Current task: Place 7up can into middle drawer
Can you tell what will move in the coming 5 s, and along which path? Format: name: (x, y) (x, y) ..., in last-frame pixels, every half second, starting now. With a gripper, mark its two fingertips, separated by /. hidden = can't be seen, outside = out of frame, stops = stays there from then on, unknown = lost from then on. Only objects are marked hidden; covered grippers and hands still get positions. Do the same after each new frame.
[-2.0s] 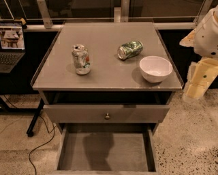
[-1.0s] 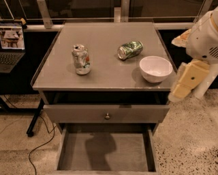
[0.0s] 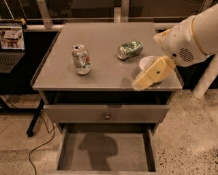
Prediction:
robot gripper with yellow fingers: (136, 87)/(154, 37) (131, 89)/(151, 40) (126, 90)/(149, 43) (107, 90)/(128, 47) (87, 90)/(107, 51) (86, 83)/(107, 46) (85, 76)/(107, 41) (83, 68)/(106, 37) (79, 67)/(101, 37) (75, 66)/(96, 37) (71, 68)/(92, 41)

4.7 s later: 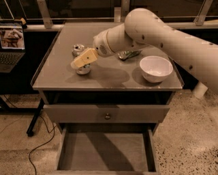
white 7up can: (81, 59) (81, 59) (81, 59) (81, 59) (81, 59) (82, 59) (85, 58) (89, 66) (90, 75) (90, 88) (87, 106)
robot gripper with yellow fingers: (73, 66)/(94, 38) (70, 69)/(90, 42) (70, 67)/(86, 46) (72, 63)/(81, 50) (72, 62)/(79, 51) (73, 61)/(80, 50) (76, 60)/(83, 48) (80, 69)/(86, 55) (81, 80)/(87, 64) (80, 93)/(86, 76) (77, 112)/(83, 93)

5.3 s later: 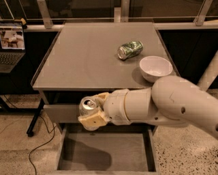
white 7up can: (90, 113) (92, 116) (95, 121) (98, 128) (100, 134) (102, 140) (103, 142) (105, 144) (106, 147) (106, 149) (106, 149)
robot gripper with yellow fingers: (80, 119)/(87, 100) (82, 121)/(88, 103) (84, 126)/(91, 109) (87, 133)/(94, 117) (91, 138)/(97, 124) (92, 143)/(99, 129) (93, 146)/(99, 132) (96, 146)/(103, 134) (98, 148)/(105, 137) (99, 150)/(106, 140) (99, 150)/(106, 140)

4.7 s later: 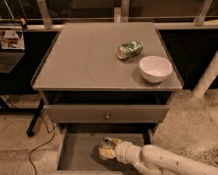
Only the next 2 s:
white 7up can: (106, 149) (106, 149) (107, 150) (109, 151) (111, 152)
robot gripper with yellow fingers: (99, 150)/(106, 140) (99, 150)/(106, 140) (98, 152)/(109, 138) (96, 155)/(114, 136) (95, 158)/(119, 134)

